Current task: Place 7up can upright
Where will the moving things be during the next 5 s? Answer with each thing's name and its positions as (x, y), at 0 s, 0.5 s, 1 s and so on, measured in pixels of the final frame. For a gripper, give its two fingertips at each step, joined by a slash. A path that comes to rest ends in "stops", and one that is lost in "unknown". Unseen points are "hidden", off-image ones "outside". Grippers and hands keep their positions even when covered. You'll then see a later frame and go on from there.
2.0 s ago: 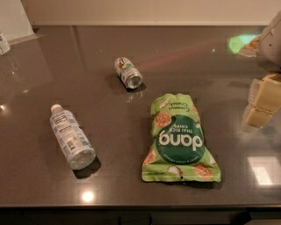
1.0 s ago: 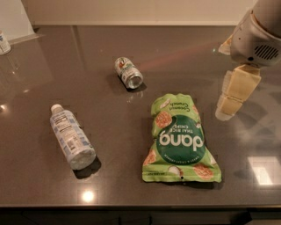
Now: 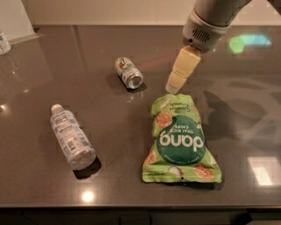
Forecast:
silver 7up can: (129, 73) (129, 73) (129, 73) (129, 73) (129, 73) (129, 73) (129, 73) (129, 73) (129, 73) (131, 71) (133, 65)
robot gripper: (171, 91)/(200, 45) (153, 84)/(186, 48) (138, 81)/(175, 52) (126, 80)/(167, 53) (119, 79)/(162, 54) (114, 78)/(159, 54) (110, 76)/(155, 54) (108, 76)/(151, 56) (109, 78)/(145, 61) (119, 76)/(139, 65) (119, 67)/(139, 57)

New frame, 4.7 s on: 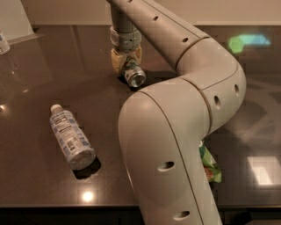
silver 7up can: (132, 71) (133, 62) (134, 53) (133, 51) (135, 52) (138, 54) (141, 57) (140, 60) (140, 63) (141, 66) (142, 67)
robot gripper: (119, 75)/(138, 65) (119, 64)/(139, 54) (118, 54)/(136, 43) (118, 51)/(130, 38) (121, 51)/(130, 37) (125, 53)/(133, 38) (129, 55)/(137, 39) (128, 59)/(136, 42) (129, 62)/(137, 45) (130, 65)/(137, 47) (131, 67)/(138, 49)

